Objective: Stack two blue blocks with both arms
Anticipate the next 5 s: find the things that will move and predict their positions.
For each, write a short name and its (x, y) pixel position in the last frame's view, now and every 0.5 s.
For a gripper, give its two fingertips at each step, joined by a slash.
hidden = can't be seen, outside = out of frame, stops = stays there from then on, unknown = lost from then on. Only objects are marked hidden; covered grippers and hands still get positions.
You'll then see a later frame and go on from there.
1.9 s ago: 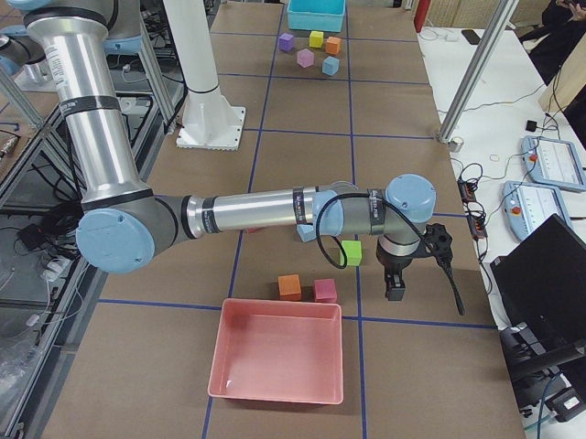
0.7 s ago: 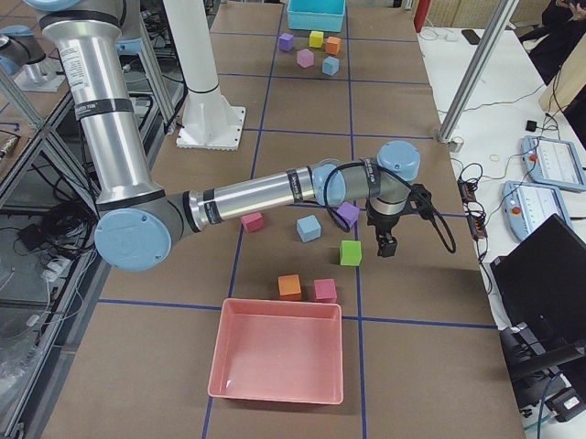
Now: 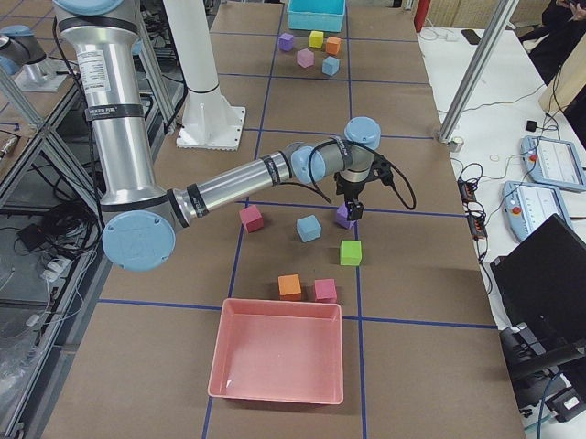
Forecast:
light blue block: (309, 229) (309, 229) (309, 229) (309, 229) (309, 229) (309, 229) (309, 229) (309, 229) (310, 225) (312, 217) (314, 208)
robot's right gripper: (339, 195)/(349, 219) (323, 207)/(334, 229) (317, 203)/(328, 223) (312, 206)/(322, 226) (307, 217)/(317, 237) (305, 216)/(316, 235) (304, 216)/(315, 236) (303, 218)/(313, 237) (303, 222)/(312, 237) (305, 224)/(311, 236) (308, 212)/(314, 223)

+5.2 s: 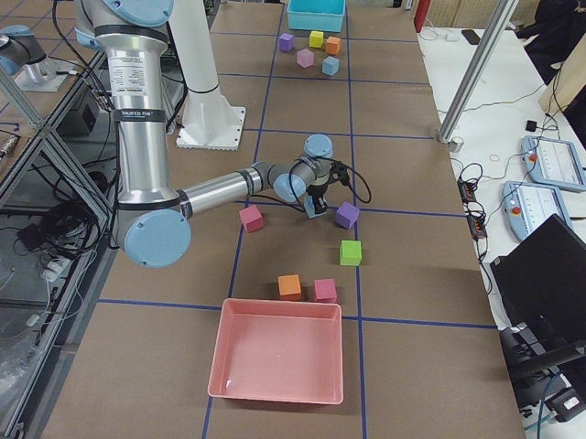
light blue block: (315, 206) (316, 172) (318, 140) (317, 133) (316, 127) (316, 128) (316, 129) (316, 130) (316, 130) hidden hidden
robot's left gripper: outside outside outside outside outside outside outside outside outside outside (362, 13)/(357, 20)
robot's right gripper: (312, 201)/(317, 212) (323, 157)/(327, 169) (316, 135)/(317, 145) (312, 126)/(313, 135) (315, 123)/(315, 131) (316, 126)/(316, 134) (315, 126)/(315, 134) (315, 123)/(315, 135) (317, 120)/(317, 134) (335, 127)/(336, 143) (355, 139)/(358, 158)

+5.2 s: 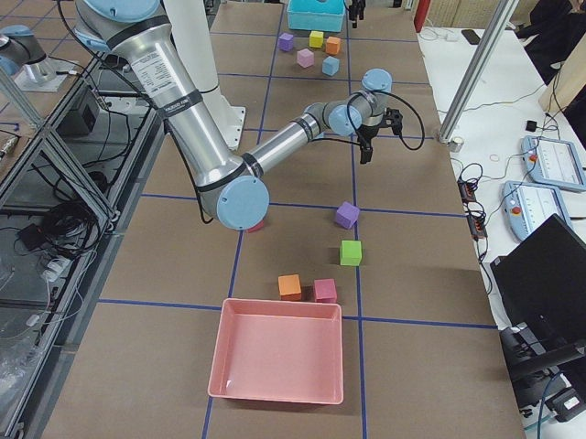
robot's left gripper: (360, 20)/(353, 28) (350, 36)/(342, 44) (342, 47)/(335, 55) (339, 52)/(332, 59) (336, 56)/(328, 63) (334, 58)/(327, 66) (333, 61)/(326, 68) (332, 63)/(326, 69) (332, 64)/(326, 69) (333, 65)/(328, 70) (335, 60)/(332, 66)
robot's right gripper: (360, 143)/(363, 163) (365, 153)/(370, 174) (366, 155)/(371, 175) (365, 154)/(371, 175) (365, 154)/(371, 174) (365, 154)/(371, 174) (366, 156)/(371, 177) (376, 177)/(384, 198) (382, 204)/(392, 228) (381, 227)/(391, 253) (374, 243)/(385, 271)

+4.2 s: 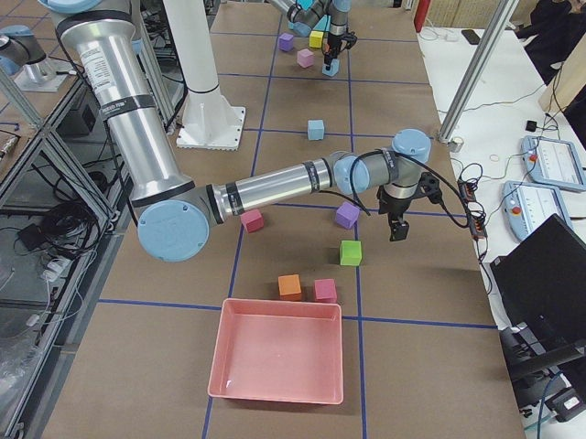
light blue block: (331, 66) (328, 70) (326, 73) (324, 81) (322, 97) (323, 104) (323, 111) (322, 114) (320, 115) stops
robot's left gripper: (332, 64)/(327, 69) (334, 64)/(330, 70) (332, 61)/(331, 67) (321, 78)/(322, 84) (322, 97)/(322, 104) (322, 108)/(323, 115) (322, 109)/(323, 117) (318, 110)/(318, 119) stops
robot's right gripper: (382, 215)/(393, 239) (378, 234)/(389, 260) (371, 251)/(382, 279) (366, 269)/(378, 299) (365, 278)/(377, 309) (368, 274)/(378, 306) stops

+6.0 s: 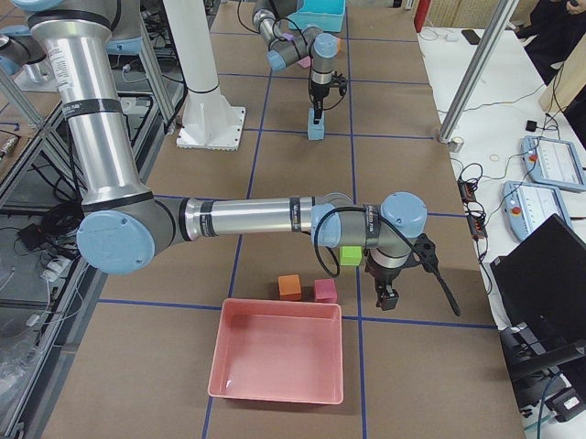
robot's left gripper: (315, 114)/(315, 123) (315, 112)/(315, 123) (317, 101)/(317, 114) (334, 58)/(332, 68) (352, 17)/(348, 26) outside/(345, 2) outside stops
robot's right gripper: (369, 272)/(380, 304) (369, 271)/(380, 303) (369, 271)/(380, 303) (369, 271)/(380, 303) (370, 270)/(380, 302) (370, 270)/(381, 301) (372, 269)/(382, 301) (373, 269)/(382, 301) stops

